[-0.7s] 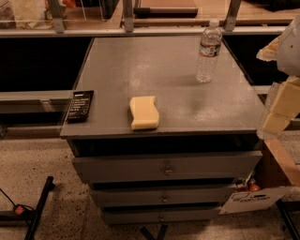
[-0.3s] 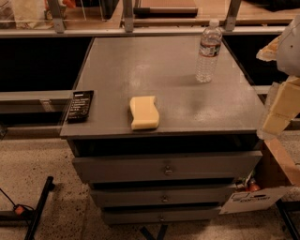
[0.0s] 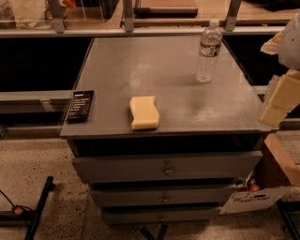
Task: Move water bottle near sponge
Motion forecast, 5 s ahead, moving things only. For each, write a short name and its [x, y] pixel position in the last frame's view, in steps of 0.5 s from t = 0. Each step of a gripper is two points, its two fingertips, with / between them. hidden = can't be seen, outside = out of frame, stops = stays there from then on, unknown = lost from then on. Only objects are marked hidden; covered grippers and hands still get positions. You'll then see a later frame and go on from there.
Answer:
clear plastic water bottle: [209, 53] [209, 53] [209, 53] [209, 53] [209, 53] [209, 53] [203, 53] [197, 52] [194, 50] [191, 47] [182, 45]
robot gripper with yellow fingers: [264, 123]/[262, 50] [253, 92]/[273, 25] [243, 73]/[272, 12] [235, 65]/[268, 8] [227, 65]/[260, 18] [207, 66]/[240, 29] [194, 61]/[217, 37] [186, 55]/[198, 42] [183, 52]/[192, 42] [183, 46]/[189, 39] [174, 42]/[182, 36]

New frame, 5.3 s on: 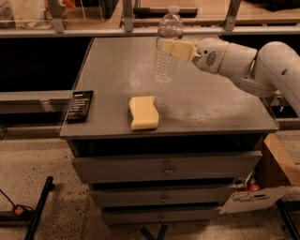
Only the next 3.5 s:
clear plastic water bottle: [168, 46] [157, 51] [151, 56] [148, 61] [145, 66] stops
robot gripper with yellow fingers: [159, 45]/[167, 39] [147, 54]/[156, 44] [141, 60]/[151, 49] [138, 65]/[148, 54] [135, 70]/[144, 59] [135, 76]/[151, 59] [139, 79]/[166, 55] [143, 80]/[177, 53]

